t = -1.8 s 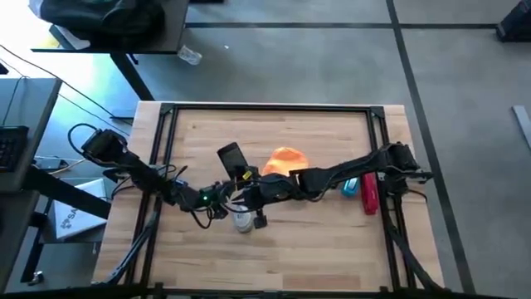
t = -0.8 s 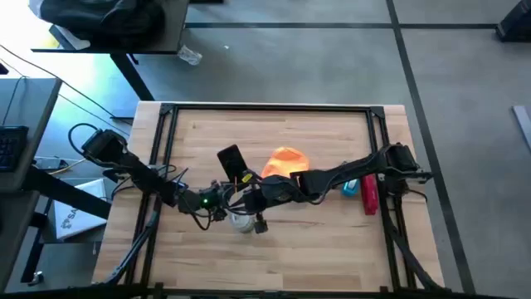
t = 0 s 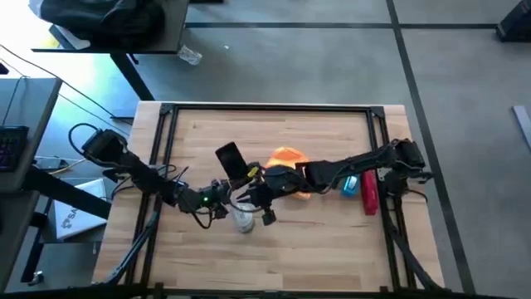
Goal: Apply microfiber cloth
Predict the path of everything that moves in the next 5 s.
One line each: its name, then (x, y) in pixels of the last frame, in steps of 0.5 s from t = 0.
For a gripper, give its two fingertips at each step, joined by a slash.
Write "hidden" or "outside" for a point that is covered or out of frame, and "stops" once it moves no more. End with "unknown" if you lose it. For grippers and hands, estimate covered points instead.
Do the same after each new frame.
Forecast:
black smartphone: (233, 163) (229, 168) (224, 166) (222, 164) (221, 164) (220, 164) (224, 167) (228, 170) (232, 174) (235, 176) (226, 167)
left gripper: (239, 179)/(240, 184) (236, 184)/(236, 189) (231, 183)/(232, 187) (230, 180)/(231, 184) (230, 180)/(231, 184) (230, 179)/(231, 184) (232, 182)/(233, 186) (234, 185)/(234, 189) (236, 189)/(237, 193) (239, 191)/(239, 195) (232, 180)/(233, 184)

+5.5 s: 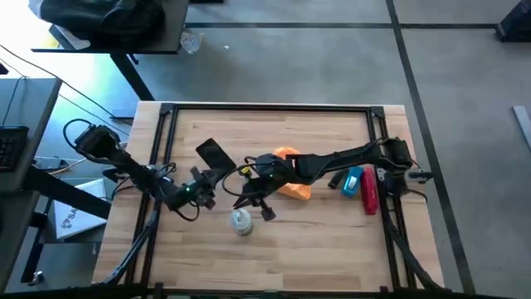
black smartphone: (216, 158) (222, 158) (212, 160) (208, 175) (205, 189) (202, 190) (199, 184) (206, 188) (215, 188) (224, 179) (231, 179)
clear spray bottle: (241, 221) (241, 219) (241, 220) (241, 220) (240, 219) (236, 196) (231, 165) stops
left gripper: (226, 169)/(227, 174) (228, 158)/(231, 162) (216, 157)/(217, 160) (211, 169)/(212, 173) (205, 181)/(206, 185) (200, 181)/(200, 185) (197, 174)/(197, 179) (202, 177)/(202, 182) (210, 176)/(209, 180) (219, 168)/(218, 172) (226, 166)/(226, 170)
right gripper: (232, 206)/(235, 209) (231, 201)/(234, 205) (241, 205)/(253, 224) (242, 210)/(248, 228) (243, 216)/(243, 232) (240, 193)/(238, 209) (239, 158)/(240, 175) (263, 148)/(265, 168) (290, 159)/(290, 176) (288, 163)/(284, 179) (289, 166)/(288, 171)

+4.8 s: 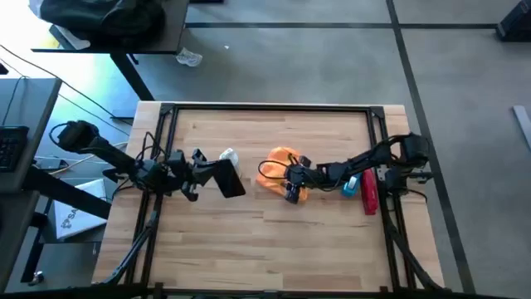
black smartphone: (228, 179) (236, 179) (243, 176) (244, 176) (244, 176) (246, 180) (246, 179) (245, 177) (245, 177) (244, 174) (242, 169)
orange microfiber cloth: (283, 173) (286, 165) (261, 164) (250, 161) (239, 157) (246, 159) (247, 161) (244, 163) (241, 165) (238, 170) (236, 176)
left gripper: (223, 165)/(223, 169) (231, 167)/(231, 171) (237, 164)/(237, 168) (237, 164)/(237, 169) (237, 165)/(237, 169) (237, 169)/(237, 174) (237, 169)/(237, 173) (237, 166)/(237, 170) stops
right gripper: (288, 169)/(286, 174) (290, 163)/(290, 168) (270, 165)/(269, 169) (255, 164)/(254, 168) (241, 163)/(239, 167) (241, 164)/(241, 168) (247, 164)/(246, 169) (242, 166)/(242, 170) (239, 168)/(238, 172) (237, 171)/(236, 175) (235, 174)/(234, 178)

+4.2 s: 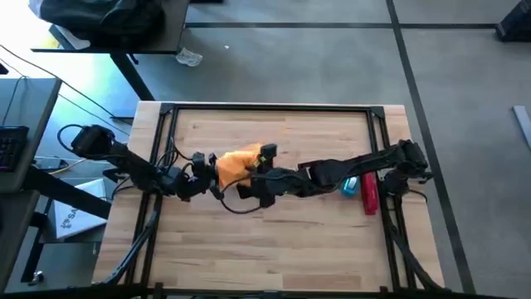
black smartphone: (245, 177) (243, 172) (242, 167) (240, 163) (235, 161) (236, 162) (238, 164) (236, 159) (234, 156) (234, 154) (233, 152)
orange microfiber cloth: (240, 166) (237, 172) (234, 179) (234, 182) (241, 173) (239, 176) (234, 185) (232, 179) (230, 174) (235, 168) (241, 160)
left gripper: (236, 166)/(236, 170) (236, 165)/(236, 169) (236, 164)/(236, 168) (235, 162)/(236, 166) (231, 159)/(233, 163) (231, 160)/(233, 164) (233, 161)/(234, 166) (230, 158)/(231, 162) (228, 155)/(229, 160) (227, 153)/(229, 157) (227, 150)/(229, 154)
right gripper: (238, 169)/(237, 173) (236, 172)/(236, 176) (234, 176)/(234, 180) (233, 177)/(233, 181) (238, 171)/(237, 175) (238, 172)/(237, 176) (233, 177)/(232, 181) (232, 172)/(231, 176) (231, 167)/(231, 171) (236, 159)/(236, 164) (243, 153)/(242, 157)

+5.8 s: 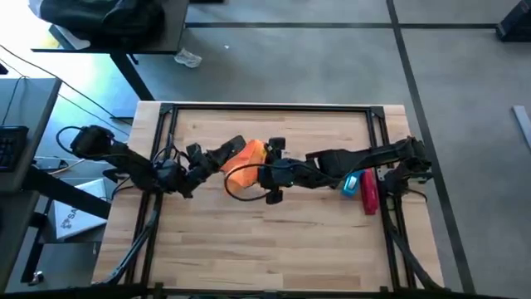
black smartphone: (232, 149) (236, 153) (240, 154) (240, 154) (242, 155) (243, 154) (244, 156) (244, 163) (243, 171) (244, 177) (245, 182)
orange microfiber cloth: (246, 165) (243, 164) (240, 180) (238, 180) (238, 182) (251, 179) (250, 162) (254, 175) (258, 195) (259, 202) (252, 186)
left gripper: (227, 149)/(228, 153) (229, 150)/(231, 154) (231, 150)/(233, 154) (231, 150)/(233, 154) (232, 151)/(234, 156) (233, 150)/(235, 154) (233, 152)/(235, 156) (234, 154)/(235, 158) (234, 157)/(235, 161) (235, 160)/(235, 164) (235, 164)/(235, 169)
right gripper: (250, 162)/(249, 166) (246, 156)/(245, 160) (243, 171)/(243, 175) (242, 171)/(242, 175) (241, 172)/(241, 177) (254, 170)/(253, 174) (252, 153)/(251, 157) (254, 162)/(254, 166) (258, 178)/(259, 182) (258, 183)/(261, 186) (254, 170)/(256, 174)

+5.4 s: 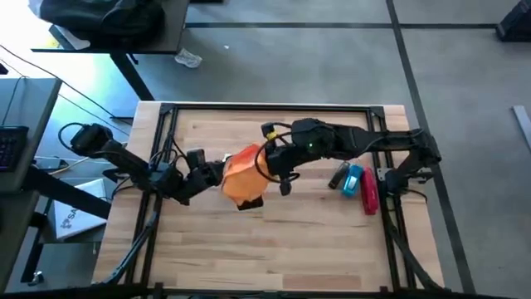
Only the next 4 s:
black smartphone: (246, 186) (241, 179) (237, 172) (260, 193) (274, 227) (275, 247) (274, 255) (275, 248) (282, 243)
orange microfiber cloth: (246, 174) (262, 194) (278, 213) (297, 175) (296, 209) (284, 230) (275, 225) (282, 216) (275, 228)
left gripper: (235, 168)/(235, 172) (232, 163)/(231, 167) (229, 159)/(227, 163) (261, 199)/(261, 203) (281, 243)/(281, 247) (282, 262)/(282, 266) (280, 269)/(280, 273) (282, 262)/(282, 266) (287, 254)/(287, 258)
right gripper: (251, 159)/(253, 164) (267, 178)/(268, 182) (282, 197)/(284, 201) (301, 161)/(303, 165) (295, 199)/(297, 203) (283, 224)/(285, 228) (275, 220)/(276, 224) (283, 206)/(284, 210) (274, 224)/(276, 228)

